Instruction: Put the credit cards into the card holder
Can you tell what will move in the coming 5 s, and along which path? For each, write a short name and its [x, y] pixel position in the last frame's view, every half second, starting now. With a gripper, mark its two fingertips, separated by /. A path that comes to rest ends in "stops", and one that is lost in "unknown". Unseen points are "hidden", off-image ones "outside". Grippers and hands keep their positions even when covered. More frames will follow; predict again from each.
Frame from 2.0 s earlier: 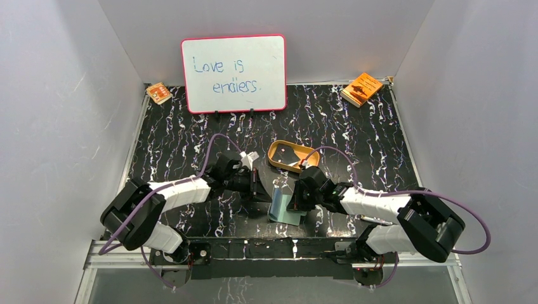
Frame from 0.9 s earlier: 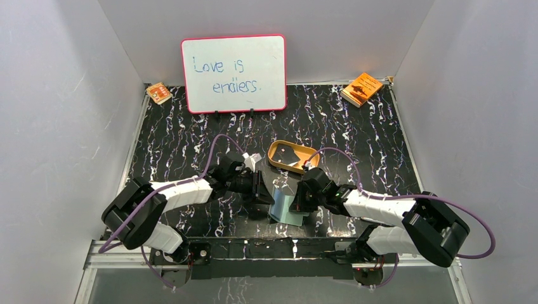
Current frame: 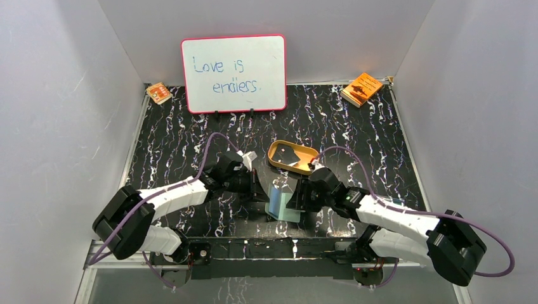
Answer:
robot's right gripper: [286, 205]/[297, 207] [273, 196]/[287, 199] [272, 200]/[287, 202] [271, 198]/[288, 201] [271, 200]/[289, 203] [269, 199]/[288, 202] [267, 194]/[285, 196] [270, 196]/[283, 198] [269, 199]/[284, 201] [276, 203]/[290, 205] [291, 207]/[308, 209]

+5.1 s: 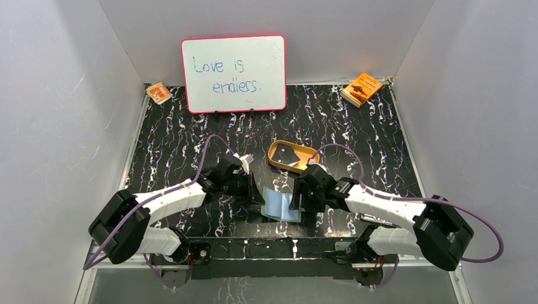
robot's right gripper: [290, 207]/[306, 209] [285, 191]/[296, 191] [264, 195]/[279, 195] [266, 199]/[281, 199] [266, 202]/[282, 201] [272, 203]/[287, 202] [289, 205]/[302, 204] [287, 195]/[300, 194] [262, 196]/[276, 195] [263, 201]/[276, 200] [264, 204]/[277, 203]

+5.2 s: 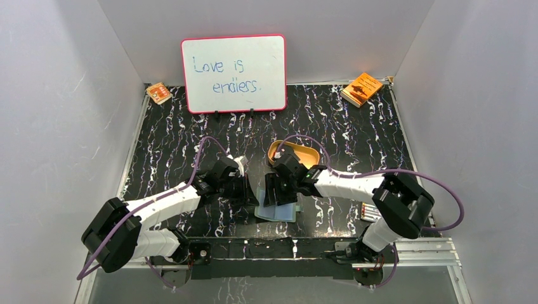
robot's left gripper: [259, 204]/[259, 204] [259, 204]/[259, 204] [259, 204]/[259, 204] [259, 204]/[259, 204] [259, 204]/[259, 204] [259, 204]/[259, 204] [259, 204]/[259, 204] [259, 204]/[259, 204] [258, 204]/[258, 204] [249, 210]/[253, 209] [243, 199]/[258, 196]
robot's right gripper: [264, 204]/[278, 203] [272, 203]/[286, 202] [261, 202]/[278, 201] [261, 204]/[277, 203] [266, 205]/[280, 204] [276, 205]/[289, 205] [285, 207]/[295, 207] [291, 197]/[303, 197] [265, 197]/[273, 197] [270, 205]/[277, 204] [271, 199]/[280, 198]

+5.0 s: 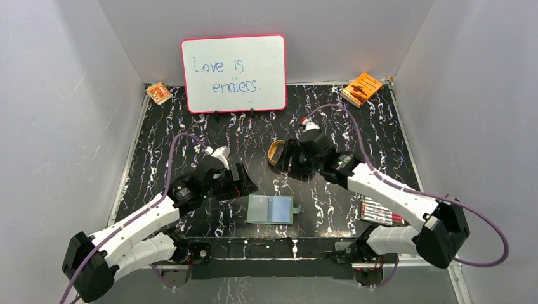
robot's left gripper: [240, 192]/[257, 189] [237, 194]/[255, 191] [235, 196]/[252, 193] [234, 197]/[252, 193] [234, 197]/[252, 194] [234, 197]/[252, 194] [234, 198]/[252, 194] [234, 198]/[252, 194] [233, 198]/[251, 194] [231, 194]/[249, 188] [258, 156]/[269, 149]
robot's right gripper: [276, 166]/[291, 167] [290, 154]/[307, 158] [290, 155]/[304, 159] [290, 154]/[300, 158] [291, 158]/[300, 161] [294, 160]/[298, 161] [291, 158]/[298, 162] [292, 158]/[294, 160] [294, 155]/[294, 155] [303, 160]/[303, 160] [305, 151]/[305, 151]

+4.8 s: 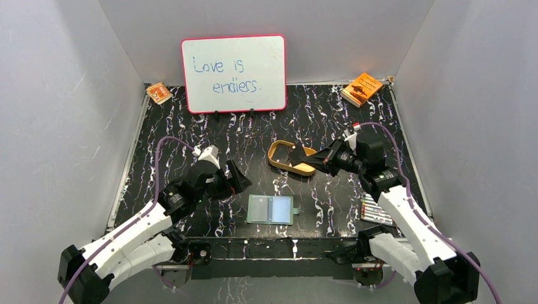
black credit card: [297, 155] [296, 151] [295, 146] [294, 145] [286, 162] [283, 170] [280, 164] [278, 164] [277, 163] [276, 164] [282, 190]
robot's left gripper: [234, 188]/[251, 182] [264, 151]/[274, 144] [284, 148]/[291, 141] [292, 142]/[292, 142] [283, 161]/[283, 161] [281, 166]/[281, 166] [279, 159]/[279, 159] [275, 159]/[275, 159] [274, 159]/[274, 159] [271, 161]/[272, 161] [245, 187]/[259, 184]
robot's right gripper: [304, 159]/[304, 159] [305, 151]/[305, 151] [304, 151]/[304, 151] [302, 152]/[302, 152] [298, 153]/[300, 156] [295, 158]/[296, 159] [287, 157]/[289, 158] [282, 162]/[285, 163] [278, 163]/[280, 164] [279, 163]/[279, 163] [285, 203]/[285, 203]

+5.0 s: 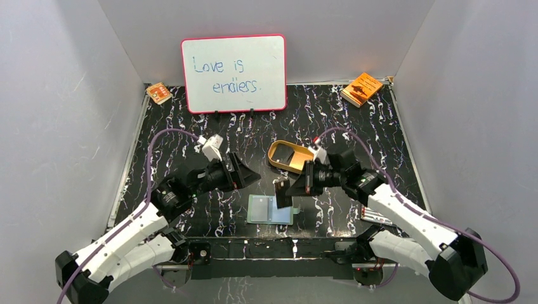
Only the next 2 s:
black credit card: [283, 194] [276, 205] stops
robot's left gripper: [246, 179]/[260, 176] [239, 198]/[252, 195] [238, 205]/[249, 202] [238, 209]/[249, 206] [244, 209]/[250, 208]
robot's right gripper: [286, 193]/[286, 193] [279, 204]/[279, 204] stops

